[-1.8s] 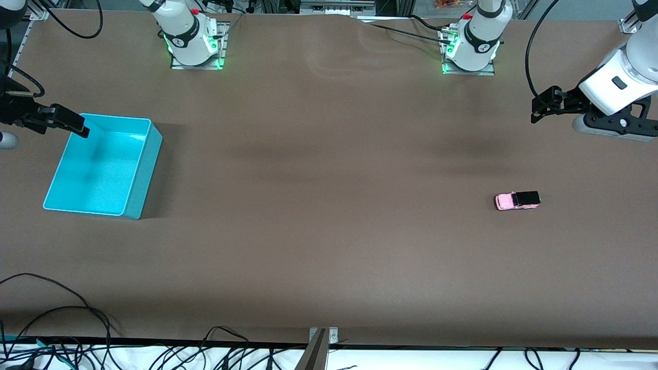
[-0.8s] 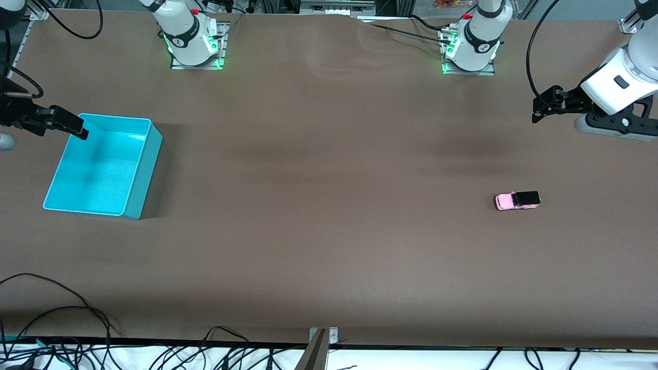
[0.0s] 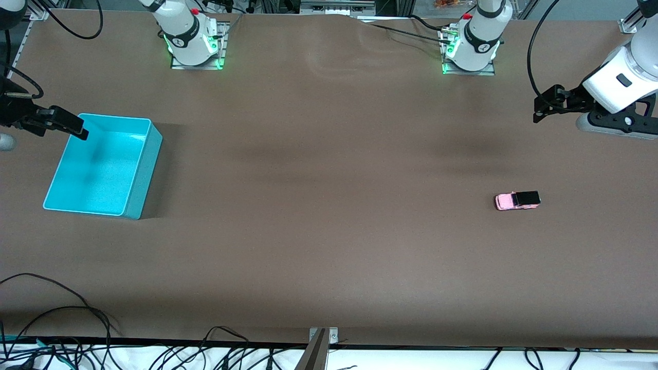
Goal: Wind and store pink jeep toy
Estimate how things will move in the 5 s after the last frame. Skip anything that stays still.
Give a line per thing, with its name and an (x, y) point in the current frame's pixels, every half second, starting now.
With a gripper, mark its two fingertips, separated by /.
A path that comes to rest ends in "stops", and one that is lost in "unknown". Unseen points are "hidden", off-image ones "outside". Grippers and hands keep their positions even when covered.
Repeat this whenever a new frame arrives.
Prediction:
robot's left gripper: (537, 119)/(578, 125) (539, 116)/(580, 127) (551, 129)/(584, 150) (555, 151)/(580, 178) (548, 167)/(565, 195) (534, 176)/(544, 204) (531, 184)/(539, 211) (523, 187)/(529, 211) (522, 192)/(525, 207) (520, 193)/(522, 207) (525, 192)/(527, 206)

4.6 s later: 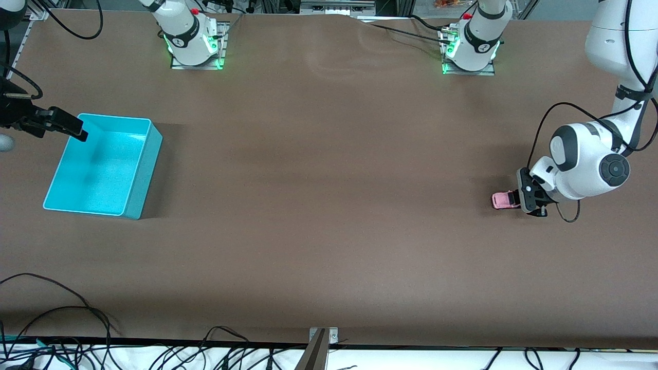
pink toy jeep: (514, 199) (528, 198) (542, 197) (558, 196) (571, 195) (579, 194) (584, 192) (584, 191) (583, 189) (582, 186) (562, 188)
robot's left gripper: (520, 193)/(522, 207) (529, 192)/(531, 206) (546, 191)/(548, 205) (565, 190)/(567, 204) (578, 188)/(582, 202) (587, 187)/(591, 201) (592, 186)/(595, 200) (592, 186)/(595, 199) (594, 185)/(597, 199) (585, 174)/(588, 197) (598, 169)/(601, 196)

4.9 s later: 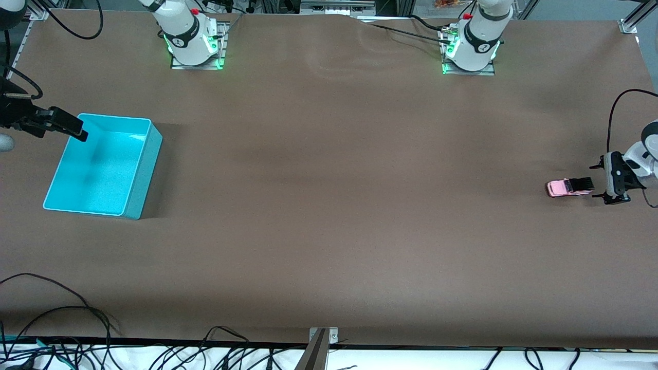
pink toy jeep: (570, 187) (528, 190) (454, 195) (371, 201) (272, 206) (200, 209) (174, 210) (158, 211) stops
robot's left gripper: (595, 170)/(597, 196) (616, 170)/(626, 199) (607, 168)/(621, 198) (587, 159)/(606, 189) (577, 154)/(599, 186) (576, 154)/(604, 182) (576, 155)/(605, 182) (561, 158)/(599, 176) (541, 139)/(580, 150) (529, 132)/(569, 142) (530, 131)/(569, 140)
robot's right gripper: (45, 134)/(84, 137) (45, 134)/(84, 137) (45, 134)/(84, 137) (45, 134)/(84, 137) (45, 134)/(84, 137) (45, 134)/(84, 137) (45, 134)/(84, 137) (46, 134)/(84, 138) (50, 132)/(88, 136) (56, 135)/(93, 138) (66, 139)/(102, 143)

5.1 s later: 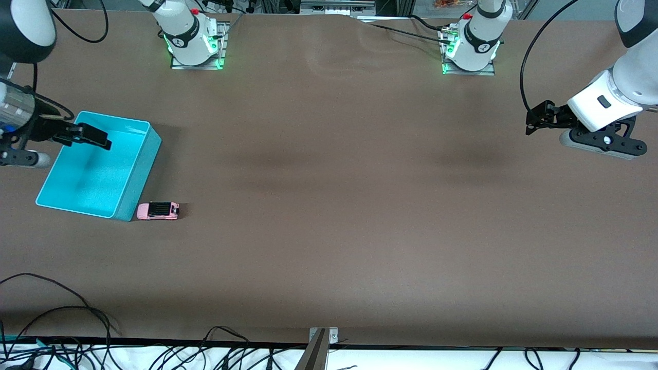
robot's left gripper: (530, 131)/(569, 140) (529, 126)/(568, 135) (527, 125)/(567, 135) (528, 132)/(567, 141) (534, 145)/(574, 154) stops
robot's right gripper: (73, 143)/(108, 146) (101, 156)/(133, 158) (120, 173)/(149, 175) (135, 184)/(160, 189) (144, 185)/(161, 202) (156, 187)/(163, 210) (161, 191)/(160, 215) (161, 191)/(159, 215) (162, 191)/(160, 215) (163, 199)/(162, 213) (164, 201)/(164, 216)

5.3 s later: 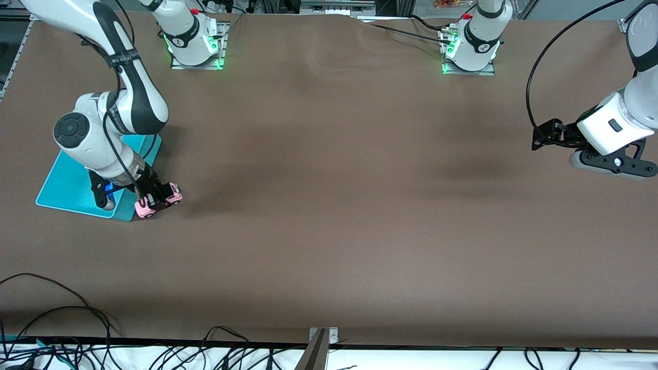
pink toy jeep: (158, 200) (140, 188) (121, 176) (106, 166) (108, 164) (110, 161) (112, 162) stops
robot's right gripper: (164, 191)/(168, 205) (127, 171)/(141, 180) (86, 159)/(102, 167) (103, 157)/(119, 162) (103, 157)/(119, 162) (102, 150)/(118, 155) (98, 149)/(125, 157) (95, 147)/(126, 154) (85, 144)/(118, 154) (71, 138)/(102, 151) (46, 113)/(77, 126)

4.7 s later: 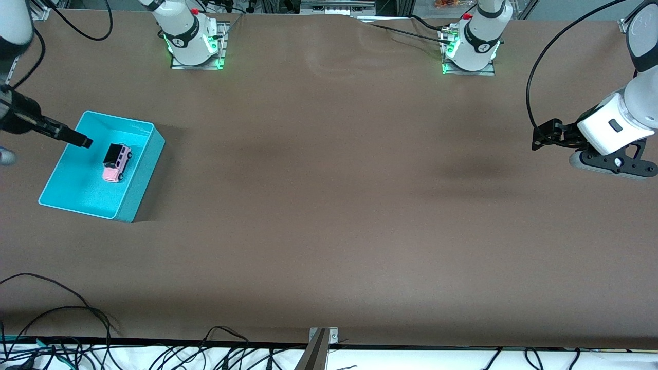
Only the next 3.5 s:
robot's right gripper: (58, 130)/(89, 143) (48, 111)/(81, 123) (58, 115)/(95, 120) (48, 118)/(89, 119) (51, 123)/(92, 124) stops

